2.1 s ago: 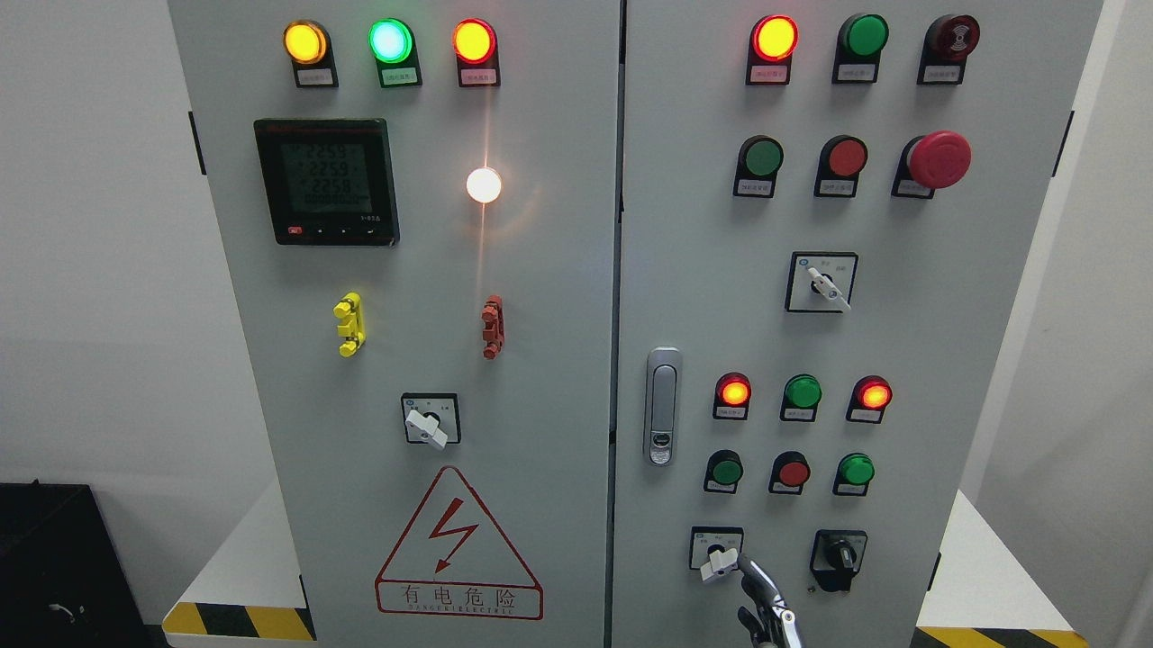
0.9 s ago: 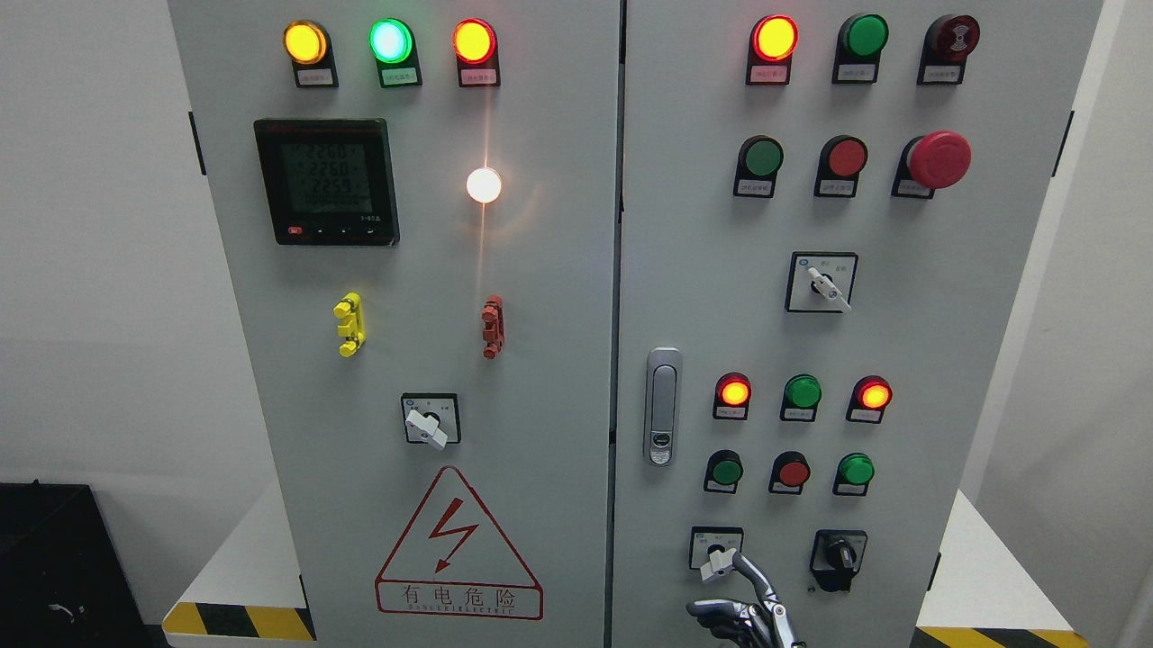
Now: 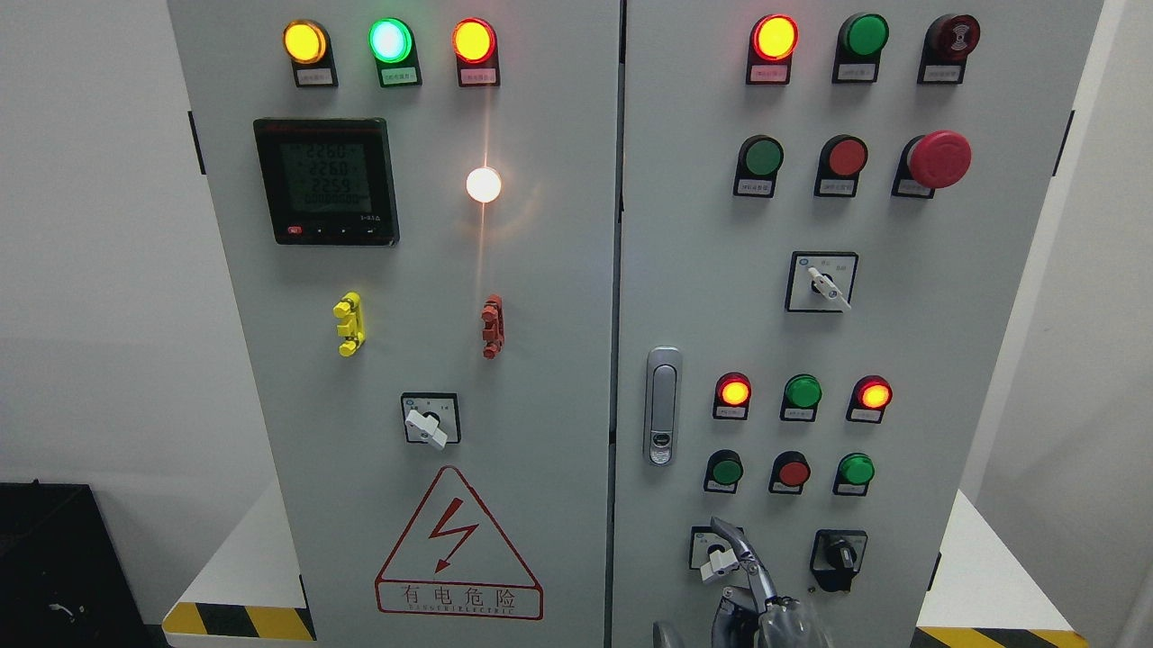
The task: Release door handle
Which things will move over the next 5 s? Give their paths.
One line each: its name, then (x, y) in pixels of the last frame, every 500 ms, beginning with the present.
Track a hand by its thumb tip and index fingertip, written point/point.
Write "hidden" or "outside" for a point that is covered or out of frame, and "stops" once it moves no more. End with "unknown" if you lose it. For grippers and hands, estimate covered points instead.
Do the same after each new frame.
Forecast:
grey robot hand: (659, 626)/(713, 522) (662, 596)/(725, 492) (652, 579)/(712, 476) (639, 564)/(693, 464) (625, 551)/(674, 452) (610, 541)/(659, 444) stops

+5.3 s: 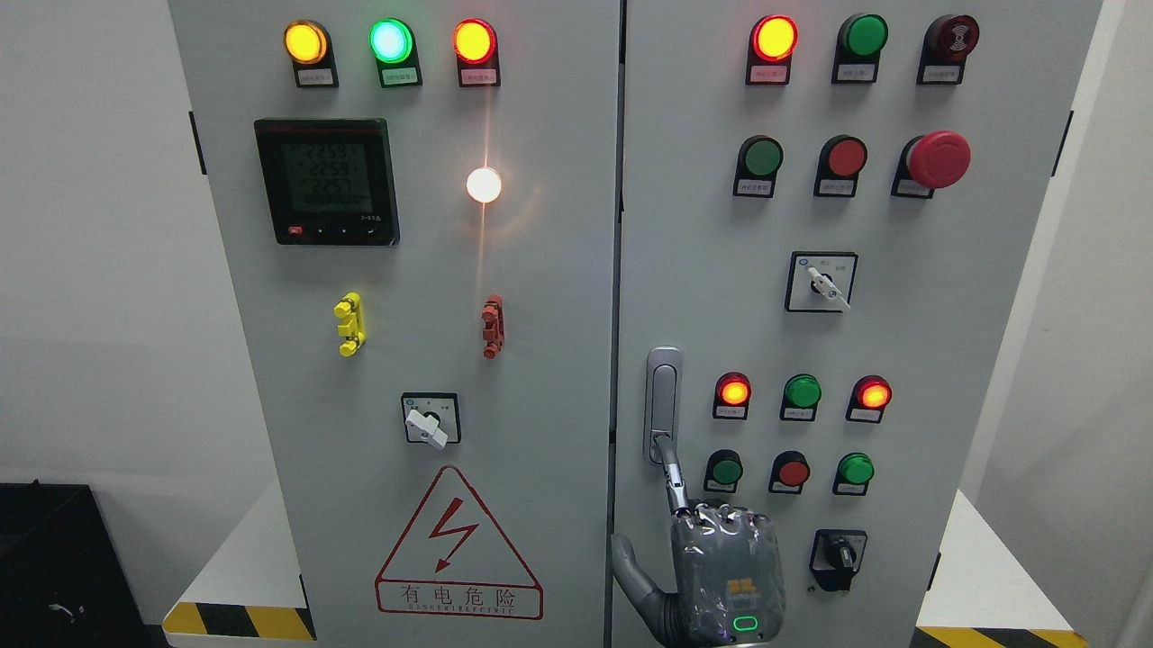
grey robot hand: (618, 538)/(663, 437) (616, 542)/(665, 443) (618, 547)/(665, 446) (618, 549)/(665, 448) (619, 550)/(665, 450) (619, 550)/(665, 451) (618, 548)/(663, 457) (616, 540)/(661, 473) (617, 533)/(666, 485) (618, 525)/(671, 496) (625, 499)/(690, 474)

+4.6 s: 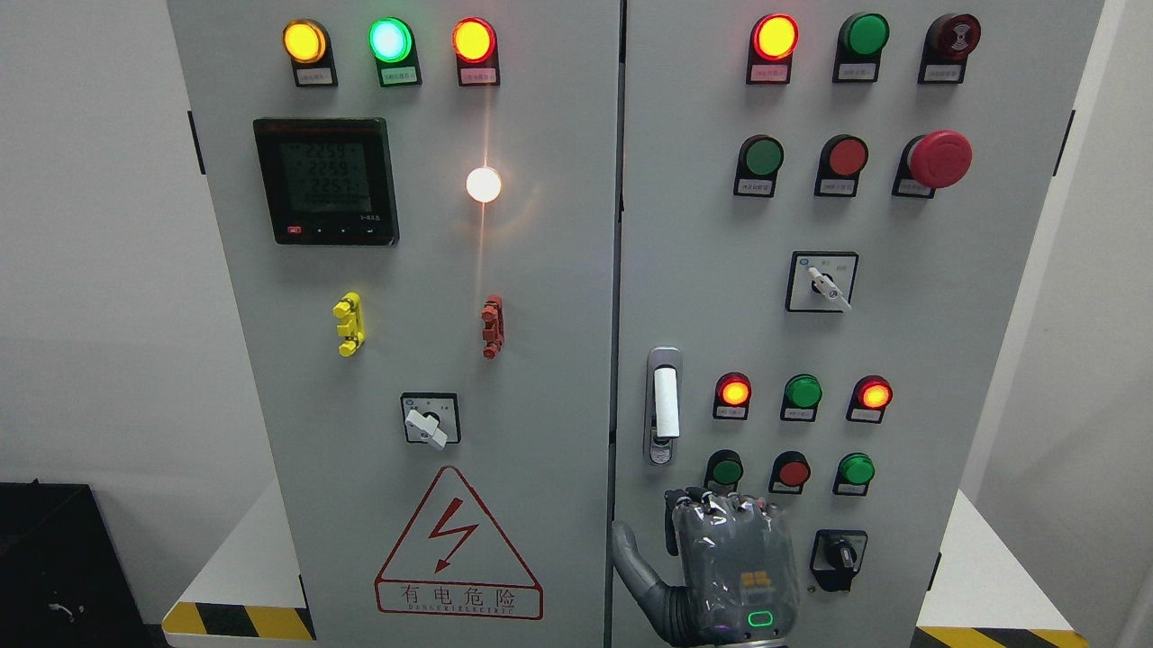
grey robot hand: (618, 524)/(672, 499) (628, 494)/(692, 468) (639, 470)/(701, 441) (637, 455)/(700, 426) (637, 443)/(697, 415) (640, 432)/(699, 409) (643, 427)/(699, 405) (645, 428)/(701, 405) (648, 427)/(702, 407) stops

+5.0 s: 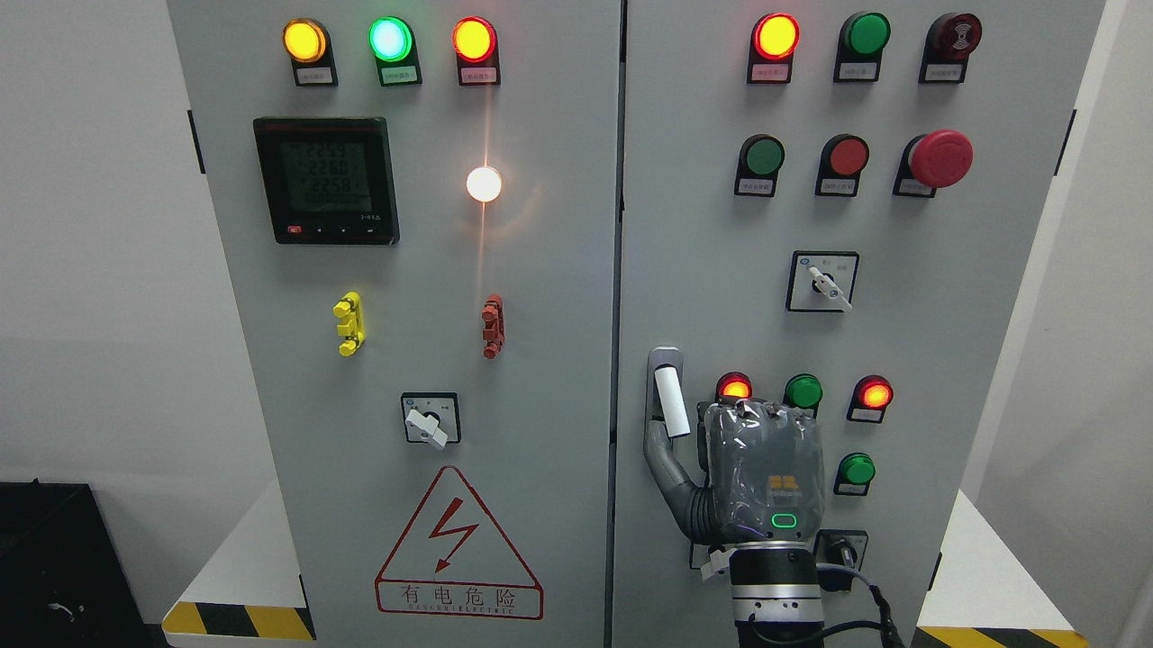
grey robot hand: (654, 425)/(704, 409) (655, 425)/(706, 409) (656, 425)/(707, 409) (657, 425)/(708, 409) (658, 425)/(709, 409) (659, 427)/(710, 410) (664, 427)/(714, 410) (672, 427)/(719, 409) (677, 425)/(724, 408) stops

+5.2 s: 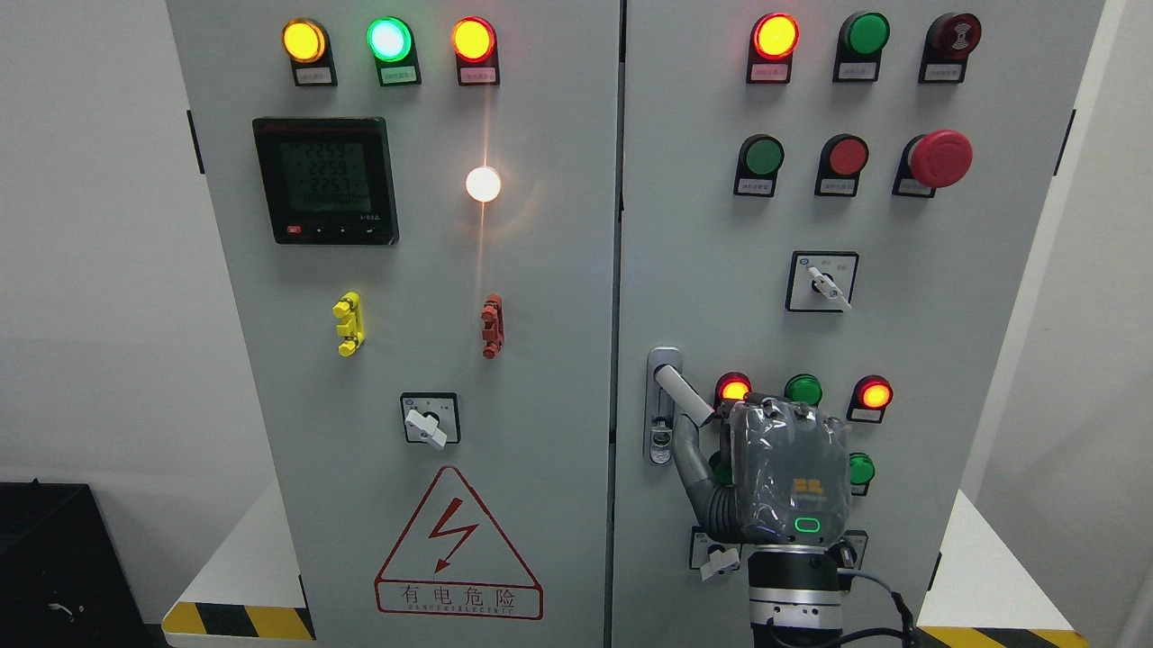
grey robot hand: (683, 419)/(728, 407) (684, 417)/(729, 404) (686, 414)/(733, 401) (691, 412)/(738, 399) (694, 410)/(741, 396) (695, 408)/(743, 394) (695, 406)/(744, 393) (695, 402)/(744, 390) (697, 411)/(745, 398) (699, 424)/(746, 410) (711, 441)/(758, 420)

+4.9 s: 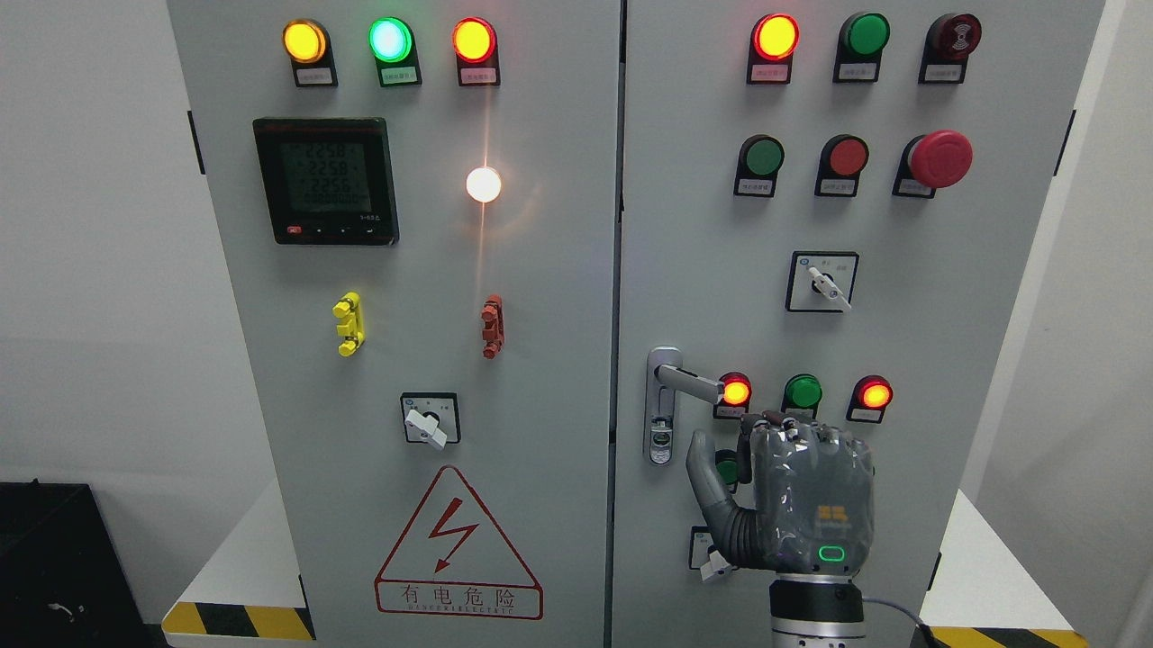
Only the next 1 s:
grey robot hand: (701, 434)/(748, 419) (759, 475)/(805, 420) (817, 517)/(862, 421)

